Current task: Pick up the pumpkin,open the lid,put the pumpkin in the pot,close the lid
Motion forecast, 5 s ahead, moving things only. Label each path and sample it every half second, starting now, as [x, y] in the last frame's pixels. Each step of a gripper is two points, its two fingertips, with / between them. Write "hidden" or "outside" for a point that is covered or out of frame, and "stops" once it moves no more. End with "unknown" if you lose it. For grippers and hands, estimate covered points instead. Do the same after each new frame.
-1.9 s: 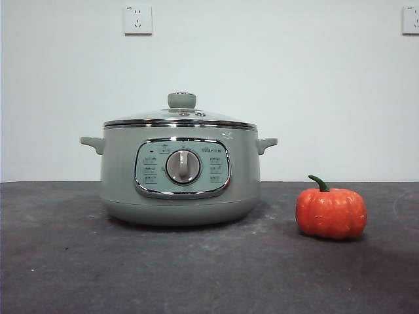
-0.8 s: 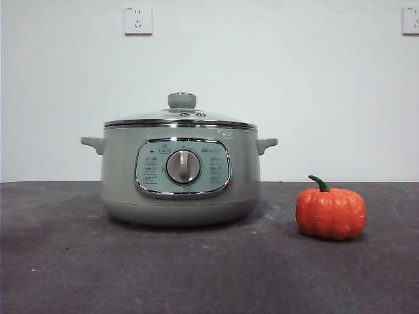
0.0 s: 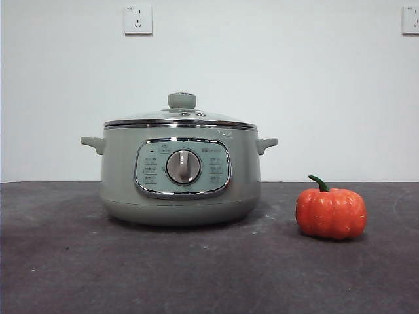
orange toy pumpkin: [331, 212] [331, 212] [331, 212] [331, 212] [331, 212] [347, 123] [378, 43] [395, 19] [397, 16] [396, 17] [389, 19]
glass pot lid with knob: [181, 115] [181, 115] [181, 115] [181, 115] [181, 115] [181, 115] [181, 115] [181, 115] [181, 115] [181, 114] [169, 90]
left gripper: outside outside outside outside outside outside [122, 44]/[159, 15] [149, 80]/[187, 59] [167, 109]/[205, 101] [170, 107]/[199, 101] [159, 78]/[186, 74]
right gripper: outside outside [346, 60]/[402, 95] [315, 170]/[371, 177] [309, 213]/[361, 208] [326, 122]/[379, 126] [362, 36]/[408, 47] [384, 8]/[418, 22] [387, 4]/[418, 18] [387, 5]/[418, 19] [376, 8]/[418, 23]

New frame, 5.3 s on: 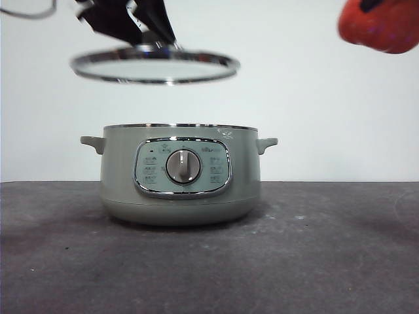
orange toy pumpkin: [380, 22] [273, 48] [201, 101] hidden hidden hidden hidden hidden hidden hidden hidden
glass pot lid with knob: [155, 62] hidden hidden hidden hidden hidden [134, 15] [171, 85] [179, 106] [180, 113] [181, 115]
left gripper: [144, 46]/[174, 41] outside outside outside outside outside outside [166, 86]/[192, 81] [169, 96]/[194, 92] [170, 106]/[196, 102] [156, 79]/[189, 67]
right gripper: [364, 10]/[418, 27] [255, 41]/[302, 56] [186, 100]/[226, 104] [172, 137]/[213, 138] [172, 148]/[216, 148] [181, 82]/[227, 84] outside outside outside outside outside

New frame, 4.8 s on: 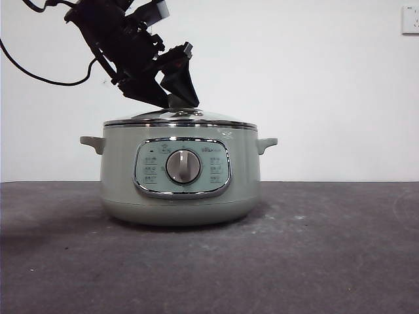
left gripper: [171, 109]/[197, 105] [138, 43]/[179, 24] outside outside outside outside outside outside outside outside outside

